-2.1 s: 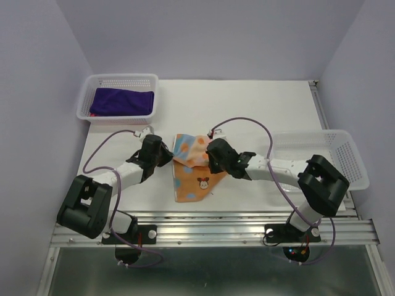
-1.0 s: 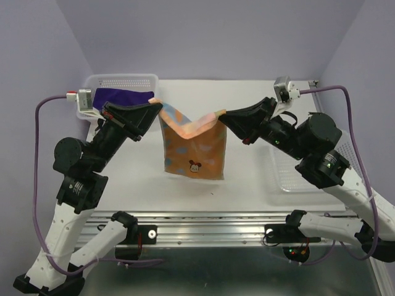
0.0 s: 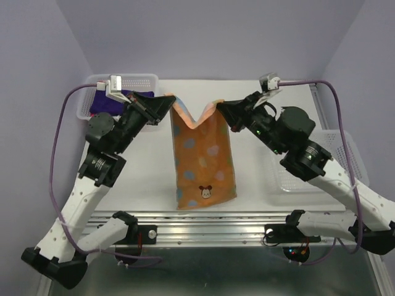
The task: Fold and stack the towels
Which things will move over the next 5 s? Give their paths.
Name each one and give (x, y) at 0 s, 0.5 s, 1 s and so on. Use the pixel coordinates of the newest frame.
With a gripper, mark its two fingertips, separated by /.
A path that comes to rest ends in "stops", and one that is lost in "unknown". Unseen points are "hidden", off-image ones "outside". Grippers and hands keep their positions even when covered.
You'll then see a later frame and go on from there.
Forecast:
orange polka-dot towel: (202, 157) (207, 139) (208, 137) (208, 145) (208, 152) (208, 154) (209, 155) (209, 155) stops
robot's left gripper: (175, 96)/(175, 96) (176, 88)/(176, 88) (187, 88)/(187, 88) (185, 112)/(185, 112) (184, 139)/(184, 139) (184, 146)/(184, 146) (184, 163)/(186, 162) (173, 166)/(189, 158) (175, 138)/(190, 133) (183, 132)/(185, 131) (183, 134)/(183, 134)
robot's right gripper: (218, 100)/(218, 100) (229, 92)/(229, 92) (230, 97)/(230, 97) (229, 115)/(229, 115) (232, 142)/(232, 142) (234, 157)/(234, 157) (235, 169)/(235, 169) (230, 167)/(241, 168) (221, 133)/(237, 134) (232, 132)/(237, 132) (233, 135)/(233, 135)

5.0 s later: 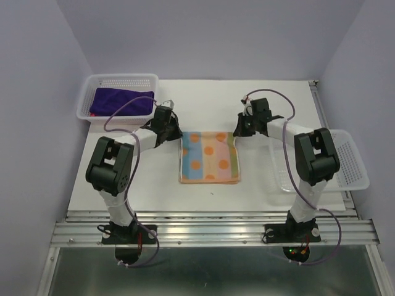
orange polka-dot towel: (210, 158) (209, 166) (209, 170) (209, 170) (209, 170) (203, 160) (188, 136) (173, 112) (150, 90) (131, 91) (127, 97)
robot's left gripper: (183, 134)/(183, 134) (182, 156)/(182, 156) (181, 169)/(181, 169) (176, 180)/(185, 177) (173, 175)/(188, 170) (187, 171)/(190, 170) (188, 150)/(188, 150) (164, 106)/(164, 106) (137, 72)/(137, 72) (113, 79)/(113, 79) (105, 91)/(105, 91)
robot's right gripper: (233, 135)/(233, 135) (234, 154)/(234, 154) (237, 172)/(237, 172) (236, 178)/(241, 178) (229, 177)/(242, 175) (229, 177)/(242, 174) (231, 173)/(244, 170) (233, 170)/(248, 167) (234, 169)/(250, 168) stops

